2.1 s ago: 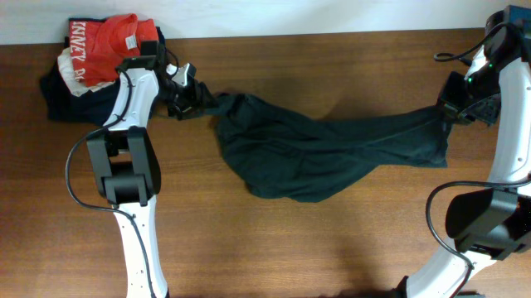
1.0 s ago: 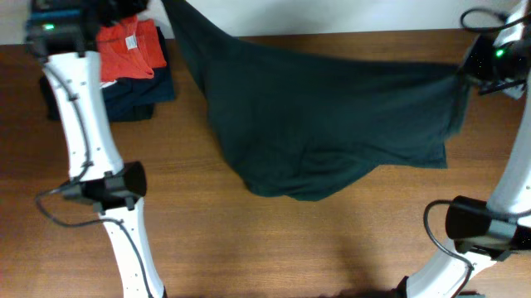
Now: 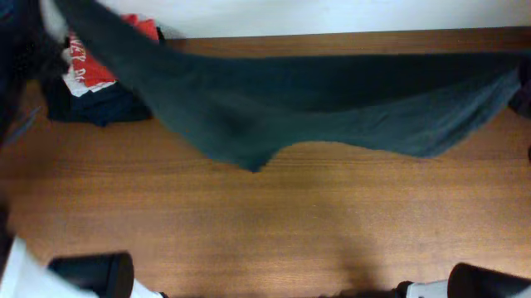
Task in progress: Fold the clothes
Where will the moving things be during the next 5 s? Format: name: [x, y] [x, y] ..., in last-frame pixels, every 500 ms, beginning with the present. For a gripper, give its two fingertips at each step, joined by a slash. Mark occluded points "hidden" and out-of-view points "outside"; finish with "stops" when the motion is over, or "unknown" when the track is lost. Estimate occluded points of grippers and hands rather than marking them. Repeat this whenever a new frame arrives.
dark green t-shirt: [292, 96] [304, 107] [315, 118] [322, 124] [322, 124] [322, 124] [322, 124] [322, 124] [322, 124] [324, 122] [321, 118]
robot's left gripper: outside outside [158, 14]/[158, 14] [146, 22]/[186, 17] [131, 70]/[177, 65] [150, 158]/[194, 149] [180, 208]/[212, 195] [195, 206]/[220, 195] [213, 204]/[213, 204] [208, 160]/[209, 160] [193, 141]/[193, 141]
robot's right gripper: [526, 62]/[527, 63] outside [466, 28]/[467, 29] [438, 47]/[476, 69] [460, 52]/[507, 76] [430, 118]/[475, 140] [431, 115]/[475, 137] [431, 114]/[475, 136] [431, 113]/[475, 135] [432, 110]/[476, 132] [447, 116]/[492, 139]

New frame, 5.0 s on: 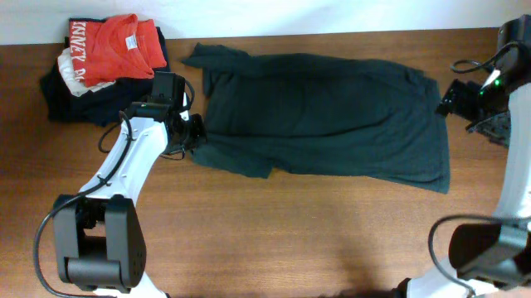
dark green t-shirt: [321, 118] [321, 118] [321, 118] [319, 119] [311, 126] [302, 133] [303, 117] stops
robot's left gripper: [193, 141]/[193, 141] [191, 139]/[191, 139] [190, 139]/[190, 139] [190, 140]/[190, 140] [179, 142]/[179, 142] [173, 159]/[173, 159] [182, 125]/[182, 125] [186, 113]/[186, 113] [172, 115]/[198, 111] [199, 120]/[199, 120] [199, 137]/[199, 137]
robot's right gripper: [447, 116]/[492, 139] [452, 151]/[483, 172] [425, 187]/[445, 201] [435, 189]/[436, 190] [457, 181]/[457, 181] [470, 179]/[470, 179] [473, 149]/[473, 149] [442, 133]/[442, 133] [434, 120]/[472, 136] [433, 128]/[436, 130] [413, 151]/[415, 153]

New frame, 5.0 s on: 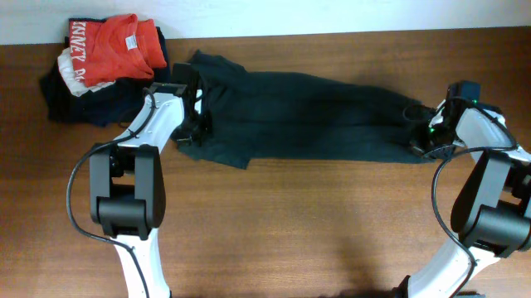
dark green t-shirt: [300, 116] [287, 131] [285, 139] [285, 139] [283, 152] [279, 171] stops
robot's left gripper: [199, 137]/[199, 137] [187, 169]/[187, 169] [174, 166]/[174, 166] [194, 157]/[194, 157] [193, 177]/[193, 177] [179, 215]/[179, 215] [129, 138]/[158, 127] [149, 133]/[176, 124] [161, 128]/[163, 127] stops
robot's right gripper: [413, 151]/[415, 153] [410, 170]/[410, 170] [436, 164]/[438, 165] [402, 154]/[402, 154] [404, 166]/[404, 166] [428, 202]/[428, 202] [421, 104]/[460, 122] [398, 107]/[434, 126] [384, 108]/[421, 124] [385, 93]/[422, 107] [381, 127]/[406, 136]

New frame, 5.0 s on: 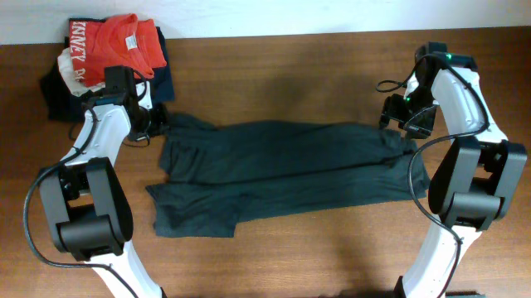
dark green t-shirt: [280, 171] [280, 171] [280, 171] [280, 171] [281, 172] [281, 176] [281, 181] [279, 183] [278, 183] [276, 184] [241, 178]
robot's left gripper: [163, 127]/[163, 127] [163, 127]/[163, 127] [162, 127]/[162, 127] [161, 127]/[161, 127] [157, 124]/[157, 124] [153, 143]/[153, 143] [156, 170]/[158, 169] [172, 153]/[172, 153] [201, 165]/[201, 165] [175, 168]/[175, 168] [116, 146]/[130, 140]
robot's right gripper: [381, 128]/[405, 136] [381, 134]/[402, 140] [379, 135]/[401, 142] [388, 141]/[392, 143] [416, 139]/[416, 139] [429, 138]/[429, 138] [442, 141]/[450, 145] [443, 140]/[445, 141] [398, 150]/[398, 150] [391, 169]/[391, 169] [400, 119]/[435, 129]

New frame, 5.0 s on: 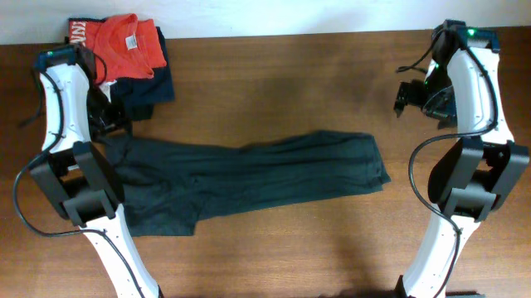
dark green t-shirt: [239, 178] [239, 178] [242, 178] [263, 177] [282, 175] [267, 175] [257, 175] stops
robot's left gripper: [112, 145]/[132, 137] [102, 147]/[139, 133] [103, 146]/[140, 131] [112, 144]/[147, 127] [121, 140]/[156, 125] [127, 137]/[163, 122] [128, 137]/[163, 122] [127, 133]/[162, 119] [125, 125]/[167, 113] [139, 161]/[169, 143] [161, 176]/[186, 158]
robot's right gripper: [399, 117]/[438, 127] [378, 144]/[409, 155] [356, 164]/[361, 165] [415, 162]/[415, 162] [371, 147]/[371, 147] [325, 154]/[326, 154] [268, 158]/[301, 158] [298, 152]/[334, 157] [312, 152]/[346, 159] [389, 119]/[432, 134] [395, 120]/[438, 134]

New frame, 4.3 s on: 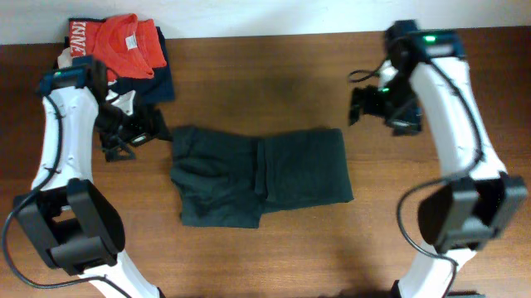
dark green t-shirt: [257, 175] [257, 175] [257, 175] [246, 176] [228, 177] [218, 177] [218, 178] [218, 178] [213, 178] [202, 169] [216, 166]
robot's left gripper: [137, 156]/[172, 140] [150, 170]/[178, 154] [170, 173]/[193, 156] [190, 170]/[190, 170] [144, 141]/[144, 141] [150, 164]/[150, 164] [108, 190]/[142, 176] [125, 185]/[157, 169] [176, 181]/[176, 180] [134, 139]/[134, 139] [222, 138]/[226, 137]
robot's right gripper: [351, 124]/[391, 134] [395, 120]/[438, 134] [395, 120]/[438, 134] [395, 120]/[437, 135] [395, 123]/[437, 137] [395, 124]/[438, 138] [395, 123]/[437, 137] [395, 126]/[438, 138] [395, 128]/[438, 140] [392, 127]/[435, 140] [391, 129]/[434, 142]

